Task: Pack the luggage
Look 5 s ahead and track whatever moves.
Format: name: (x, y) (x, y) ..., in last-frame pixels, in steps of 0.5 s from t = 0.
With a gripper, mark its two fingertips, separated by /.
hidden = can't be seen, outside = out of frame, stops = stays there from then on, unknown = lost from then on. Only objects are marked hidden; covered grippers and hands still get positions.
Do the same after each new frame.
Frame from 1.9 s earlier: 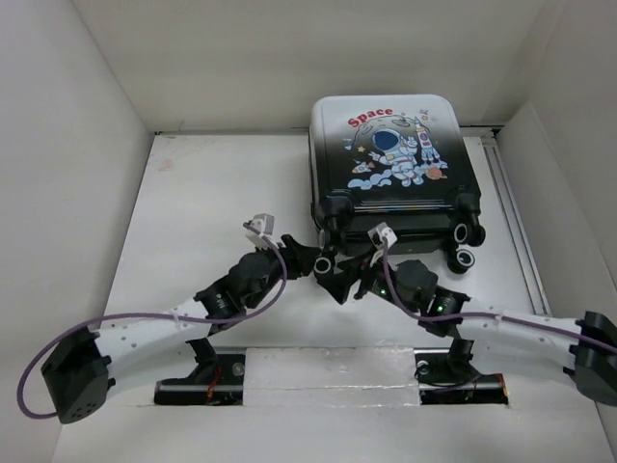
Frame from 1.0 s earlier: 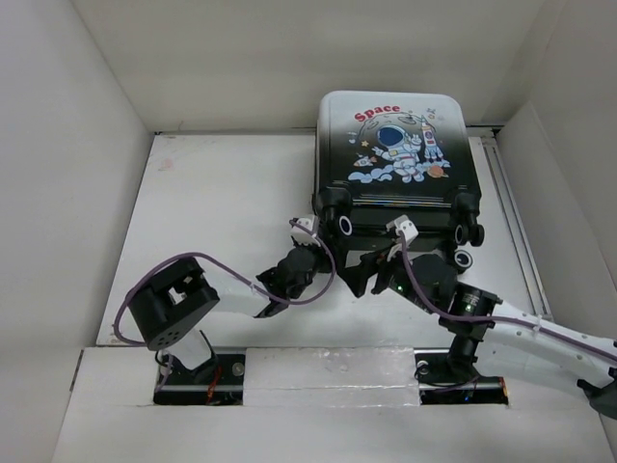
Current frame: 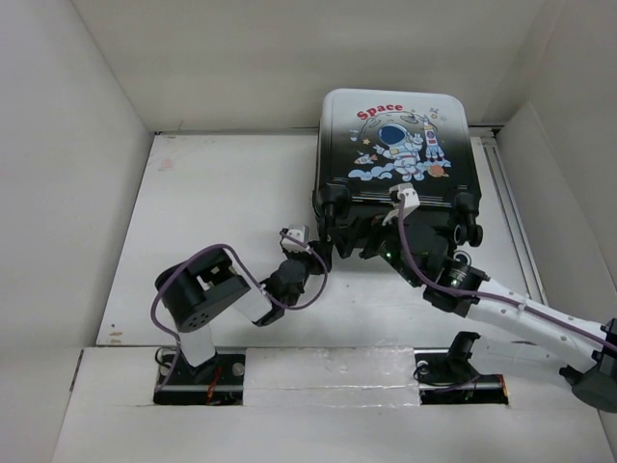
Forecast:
robot's left gripper: (313, 243)/(331, 245) (319, 238)/(336, 240) (320, 235)/(332, 236) (309, 238)/(312, 238) (307, 242)/(322, 246) (315, 240)/(329, 245) (323, 234)/(337, 240) (325, 225)/(336, 229) (326, 224)/(329, 226) (317, 228)/(321, 230) (297, 224)/(301, 225)
robot's right gripper: (330, 227)/(358, 221) (330, 240)/(353, 231) (334, 250)/(352, 240) (334, 248)/(357, 239) (345, 236)/(369, 230) (344, 240)/(367, 231) (345, 241)/(367, 231) (343, 243)/(364, 233) (343, 248)/(359, 239) (351, 234)/(377, 228) (403, 213)/(437, 217)

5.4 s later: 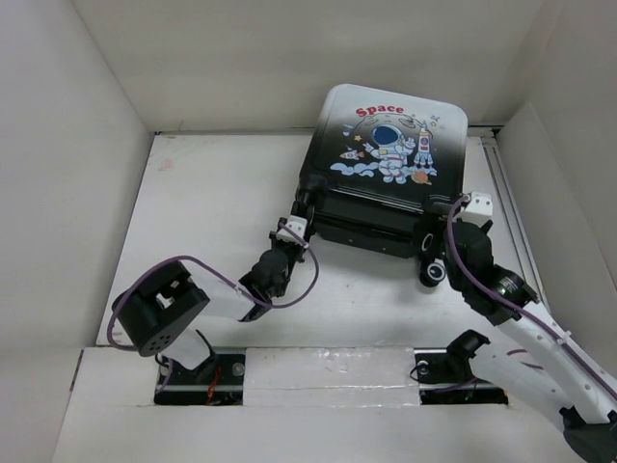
space-print suitcase: (385, 172) (384, 172) (396, 176) (402, 174) (402, 174) (403, 174) (406, 172) (375, 166) (345, 168) stops
robot's left gripper: (295, 224)/(299, 225) (294, 224)/(299, 225) (256, 201)/(260, 201) (260, 191)/(265, 190) (312, 174)/(341, 179) (325, 200)/(351, 206) (334, 204)/(344, 206) (326, 218)/(342, 220) (360, 258)/(376, 265) (368, 254)/(385, 261) (370, 253)/(387, 258)
robot's right gripper: (418, 224)/(453, 230) (428, 233)/(446, 237) (451, 229)/(467, 236) (457, 223)/(482, 234) (457, 204)/(489, 211) (466, 190)/(496, 203) (462, 155)/(482, 167) (419, 133)/(439, 135) (366, 118)/(388, 112) (402, 179)/(406, 176) (399, 254)/(399, 254)

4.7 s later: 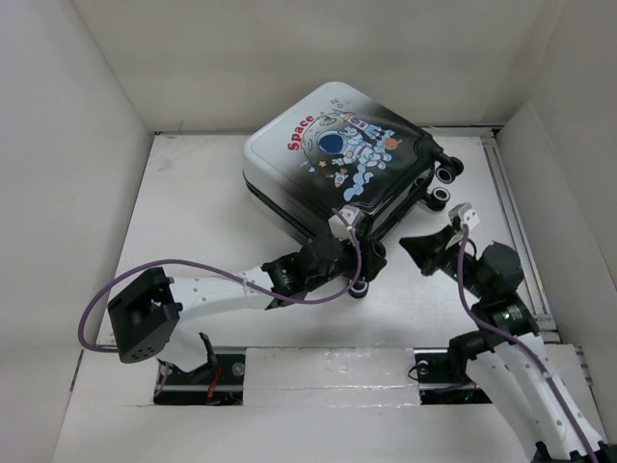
space-print suitcase: (343, 171) (345, 171) (348, 170) (348, 170) (348, 169) (349, 169) (350, 169) (370, 174) (377, 173) (387, 169) (390, 163)
robot's left gripper: (369, 254)/(386, 260) (375, 252)/(390, 256) (381, 249)/(396, 252) (382, 249)/(397, 251) (384, 247)/(399, 249) (384, 245)/(399, 247) (384, 246)/(399, 248) (392, 253)/(406, 256) (391, 253)/(404, 256) (402, 246)/(414, 246) (402, 236)/(413, 234)
robot's right gripper: (401, 237)/(401, 237) (380, 269)/(385, 265) (367, 272)/(378, 261) (362, 266)/(371, 260) (366, 257)/(366, 257) (364, 257)/(375, 254) (365, 255)/(365, 255) (386, 258)/(386, 258) (374, 263)/(374, 263) (359, 262)/(359, 262) (344, 249)/(345, 249)

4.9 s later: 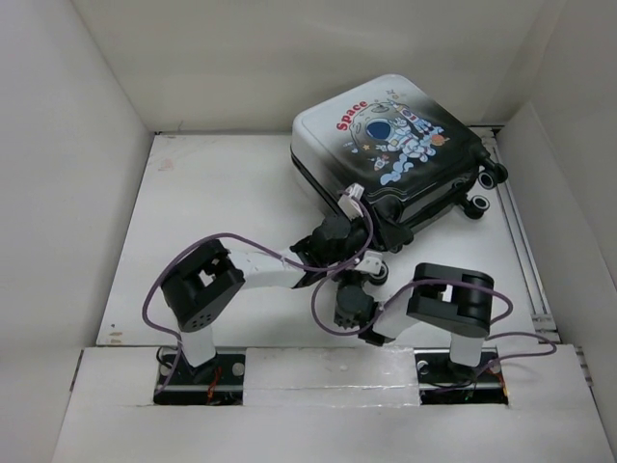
robot's left gripper: (402, 236)/(413, 234) (399, 238)/(426, 242) (314, 165)/(342, 177) (343, 270)/(359, 277) (374, 257)/(396, 269) (373, 256)/(388, 264) (363, 258)/(384, 270) (366, 242)/(386, 252) (372, 245)/(382, 250) (373, 249)/(376, 251) (349, 237)/(353, 238)
robot's right gripper: (344, 248)/(345, 248) (305, 302)/(327, 289) (317, 288)/(342, 278) (385, 240)/(414, 238) (394, 236)/(428, 234) (388, 234)/(415, 228) (385, 235)/(412, 227) (386, 235)/(410, 227) (384, 238)/(407, 231) (386, 238)/(407, 232) (385, 242)/(405, 236)

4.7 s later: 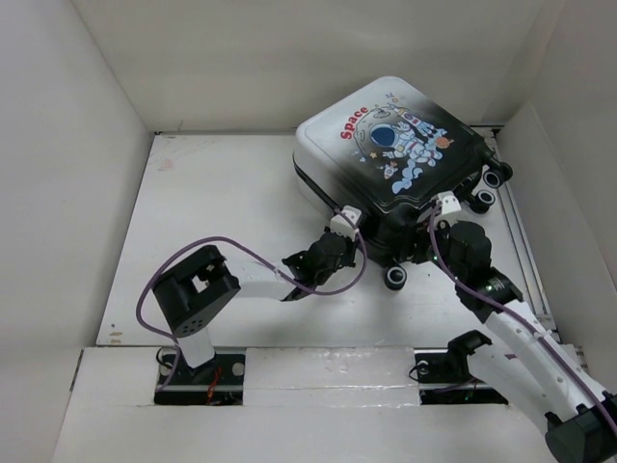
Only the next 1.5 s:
space-print suitcase: (394, 165) (388, 172) (382, 180) (375, 194)
robot's left gripper: (354, 239)/(358, 240) (315, 229)/(336, 233) (254, 218)/(287, 211) (236, 227)/(265, 217)
robot's right gripper: (387, 240)/(407, 234) (376, 249)/(395, 241) (320, 264)/(338, 251) (305, 284)/(328, 261)

